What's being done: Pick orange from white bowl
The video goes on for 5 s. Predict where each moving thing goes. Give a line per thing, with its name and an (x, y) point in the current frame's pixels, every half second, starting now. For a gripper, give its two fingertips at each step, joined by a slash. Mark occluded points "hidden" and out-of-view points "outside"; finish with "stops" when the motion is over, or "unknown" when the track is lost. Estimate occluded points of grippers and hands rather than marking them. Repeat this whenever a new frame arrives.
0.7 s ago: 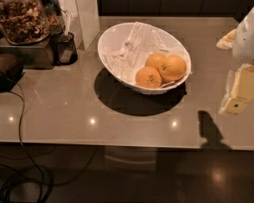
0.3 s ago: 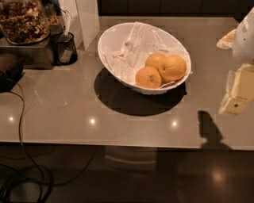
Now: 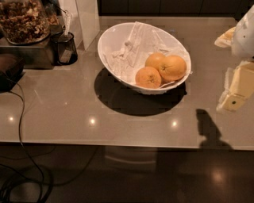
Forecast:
robot gripper: (221, 111)/(216, 43) (207, 102)/(200, 43) (197, 94)/(191, 40) (189, 85)/(184, 34) (183, 78)/(180, 29) (180, 77)/(178, 31) (175, 80)/(174, 38) (173, 83)/(172, 43) (171, 84)/(171, 45) (168, 85)/(167, 51) (165, 81)/(165, 55)

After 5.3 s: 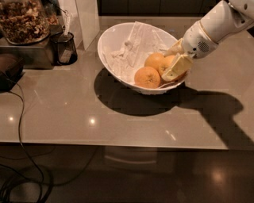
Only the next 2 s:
large orange: (172, 68) (170, 69) (170, 69) (173, 67) (187, 74)
robot gripper: (165, 79)/(165, 57) (164, 78)/(164, 58) (164, 78)/(164, 58) (166, 78)/(167, 54) (176, 89)/(181, 56)

